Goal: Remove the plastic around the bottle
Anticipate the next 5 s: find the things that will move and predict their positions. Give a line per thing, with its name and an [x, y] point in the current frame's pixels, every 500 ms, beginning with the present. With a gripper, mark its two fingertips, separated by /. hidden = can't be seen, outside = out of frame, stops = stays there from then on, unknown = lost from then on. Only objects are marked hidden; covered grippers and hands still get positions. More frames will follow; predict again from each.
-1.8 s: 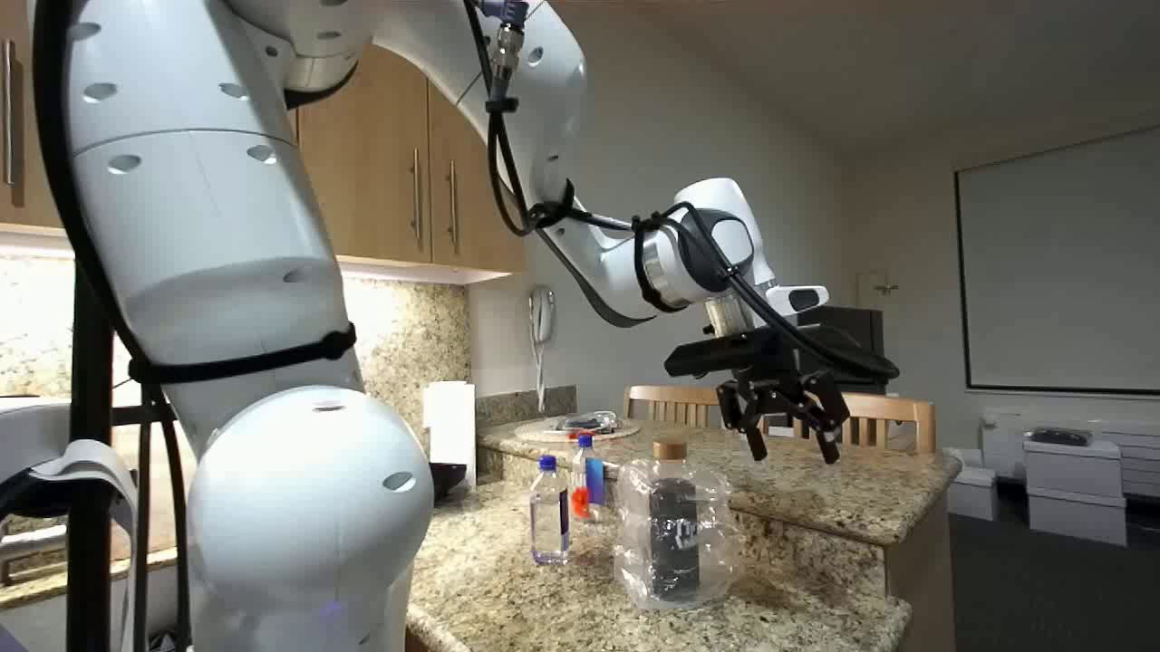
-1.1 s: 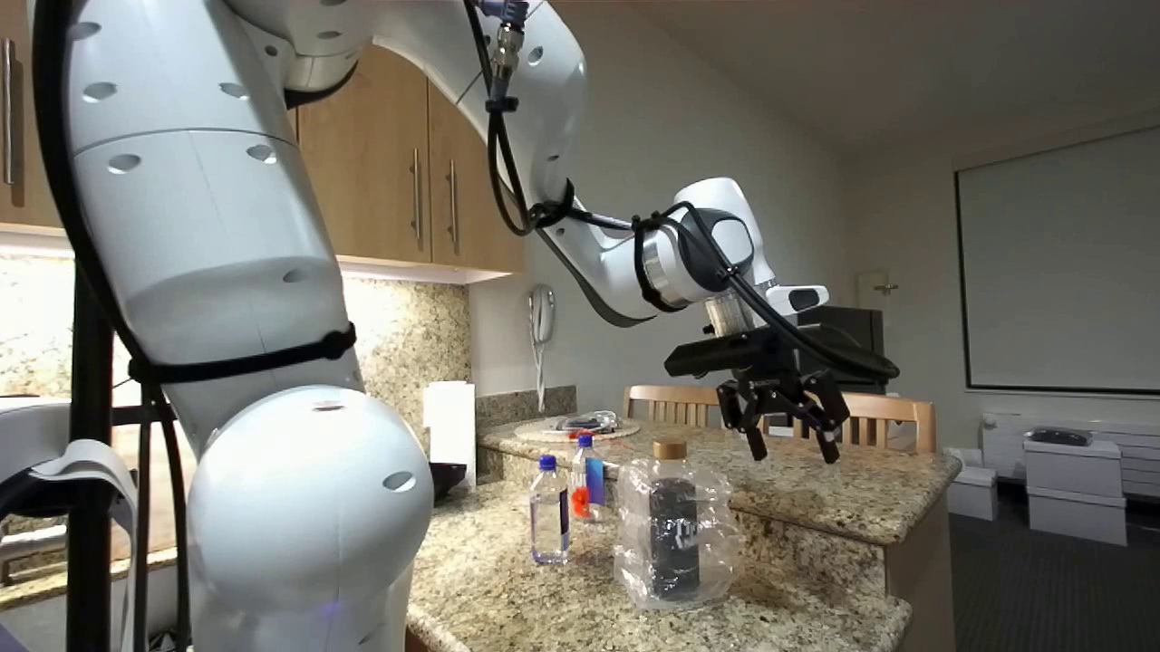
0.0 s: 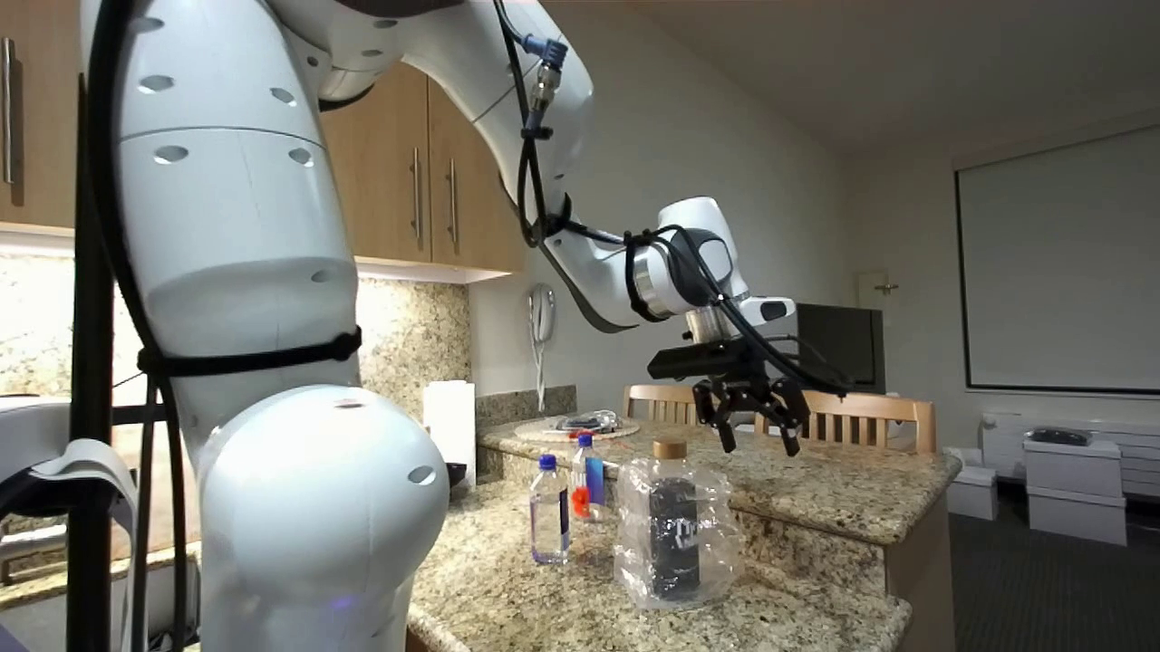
gripper: [792, 454]/[734, 451] [761, 439]/[709, 435] [736, 424]/[686, 420] [684, 410]/[635, 409] [658, 411]/[609, 410] [650, 427]/[599, 424] [641, 441]/[590, 436] [630, 447]/[579, 442] [630, 458]/[578, 452] [638, 465]/[585, 461] [646, 460]/[592, 460]

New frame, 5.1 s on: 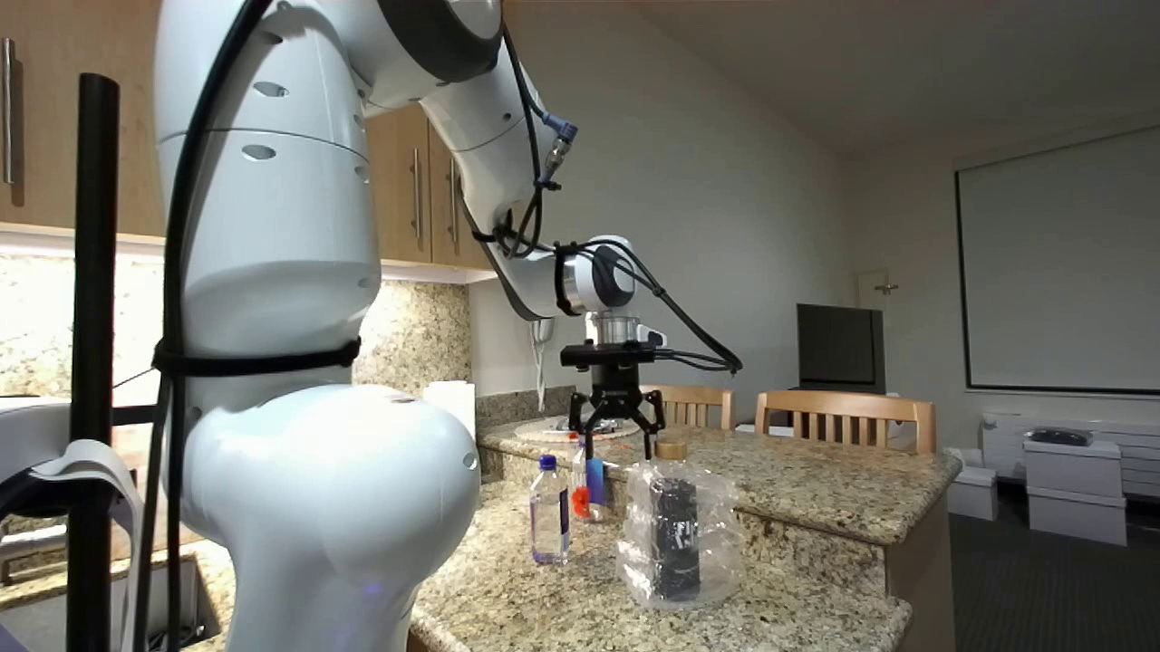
gripper: [647, 459]/[593, 459] [648, 452]/[595, 454] [651, 450]/[598, 452] [654, 456]/[600, 457] [643, 462]/[590, 461] [629, 480]/[575, 473] [624, 490]/[578, 483] [619, 485]/[598, 484] [616, 484]/[611, 484] [629, 467]/[623, 467] [635, 443]/[630, 444]

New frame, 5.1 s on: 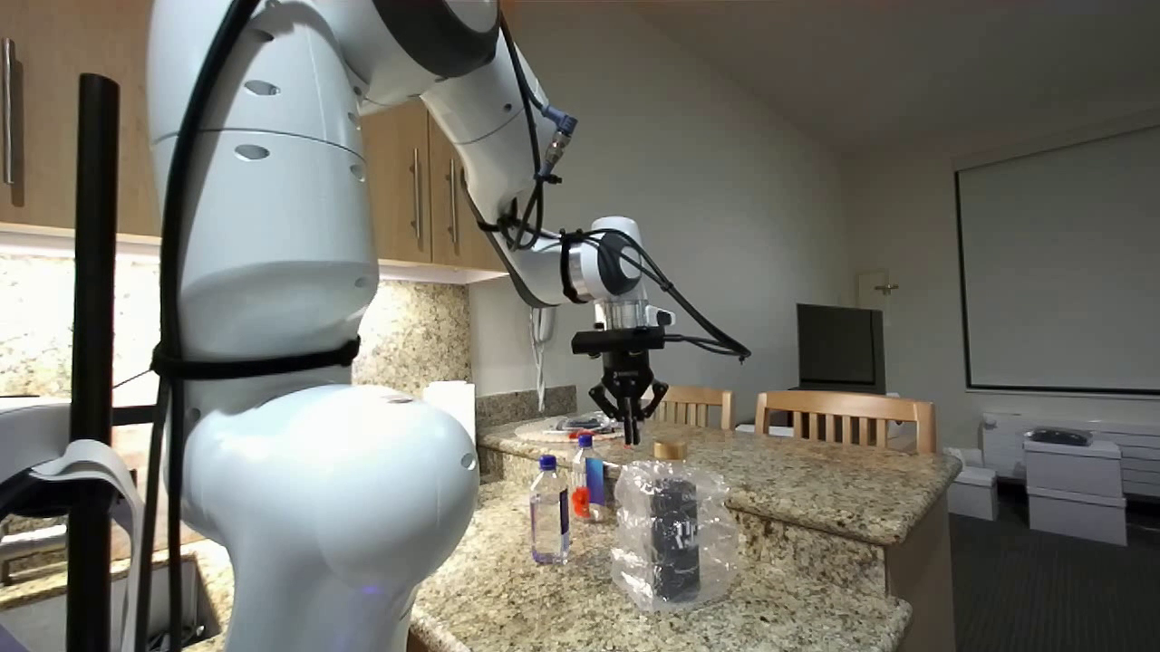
gripper: [636, 443]/[631, 444] [649, 449]/[618, 450] [655, 451]/[601, 451] [647, 453]/[593, 453] [639, 460]/[585, 456] [637, 467]/[584, 461] [639, 460]/[587, 456] [637, 469]/[586, 464] [626, 476]/[587, 472] [611, 482]/[597, 481] [603, 481]/[599, 481]

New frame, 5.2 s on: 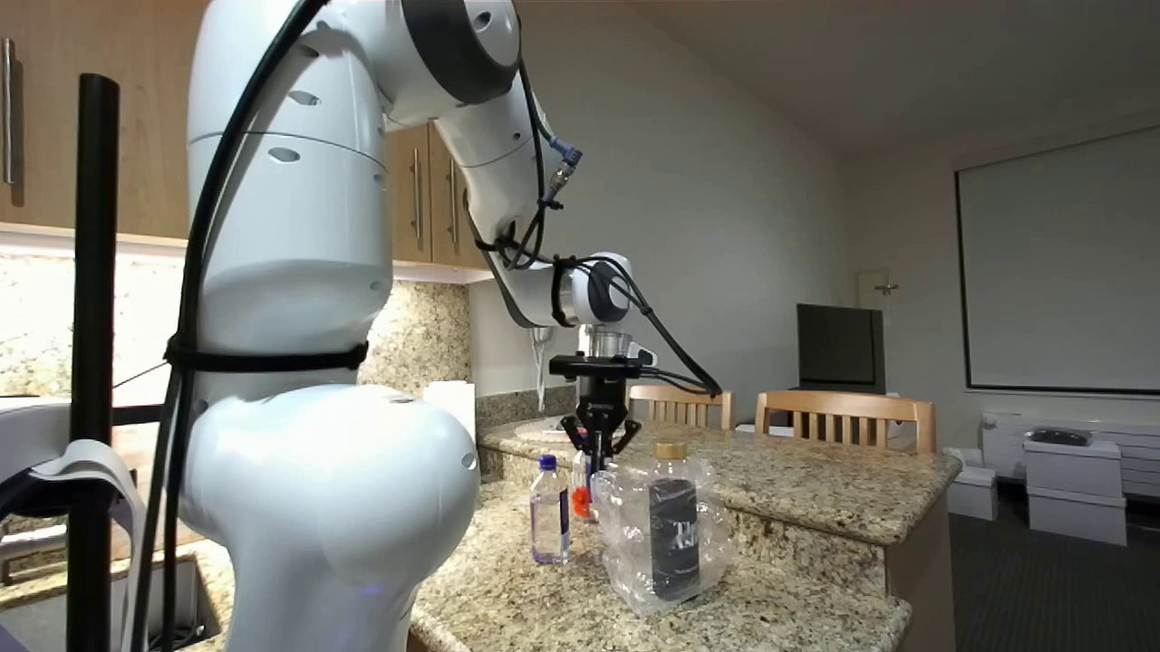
clear plastic wrap: [662, 534] [662, 533] [664, 534] [667, 537] [667, 537] [663, 535] [661, 530] [664, 524] [666, 515] [670, 510] [683, 534]
gripper: [602, 481]/[595, 480] [600, 480]/[594, 479] [612, 482]/[599, 479] [621, 483]/[583, 474] [616, 485]/[577, 476] [600, 486]/[587, 483] [597, 485]/[592, 483] [602, 468]/[596, 466] [607, 457]/[602, 454] [613, 446]/[608, 443] [621, 433]/[616, 431]

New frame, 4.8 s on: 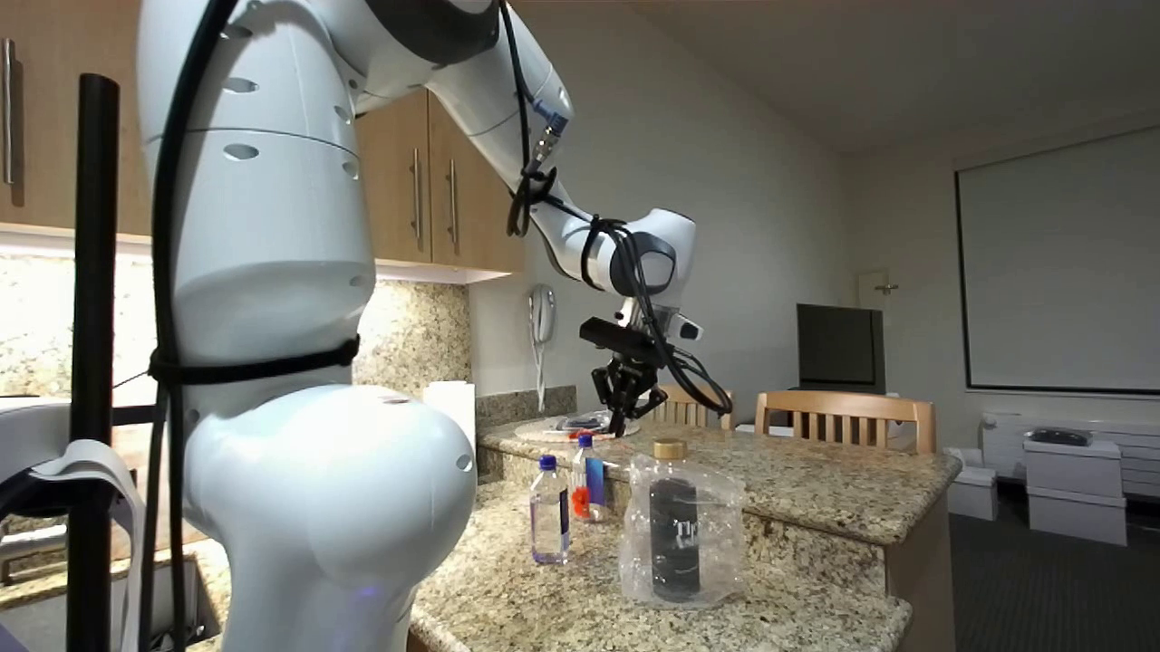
gripper: [618, 436]/[613, 434] [626, 435]/[616, 431] [636, 446]/[604, 430] [633, 456]/[586, 434] [622, 465]/[573, 445] [627, 467]/[577, 450] [632, 456]/[581, 446] [643, 449]/[590, 444] [639, 462]/[586, 456] [631, 472]/[578, 465] [626, 475]/[572, 471]

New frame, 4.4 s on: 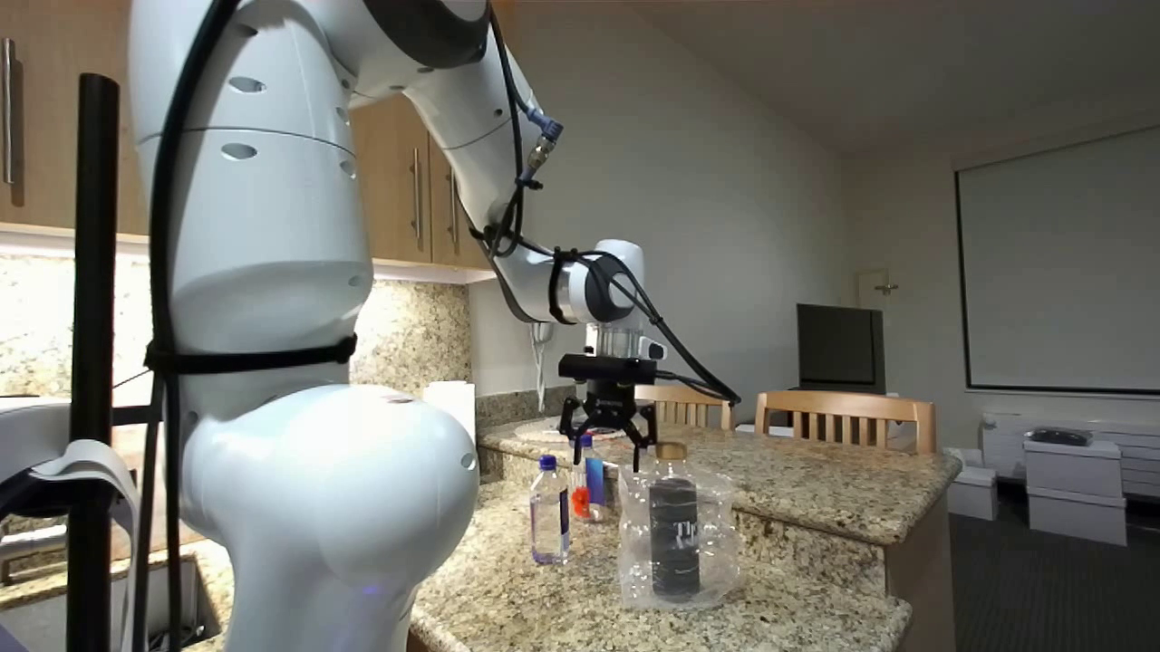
clear plastic wrap: [680, 538] [676, 537] [673, 537] [672, 536] [670, 536] [669, 538] [674, 541] [676, 530] [674, 503] [673, 475] [676, 442]
gripper: [634, 471]/[580, 464] [624, 475]/[571, 470] [632, 469]/[579, 475] [629, 470]/[577, 482] [633, 480]/[588, 495] [625, 502]/[605, 509] [633, 494]/[628, 497] [639, 481]/[635, 485] [642, 448]/[638, 452] [646, 420]/[642, 424] [661, 389]/[657, 393]

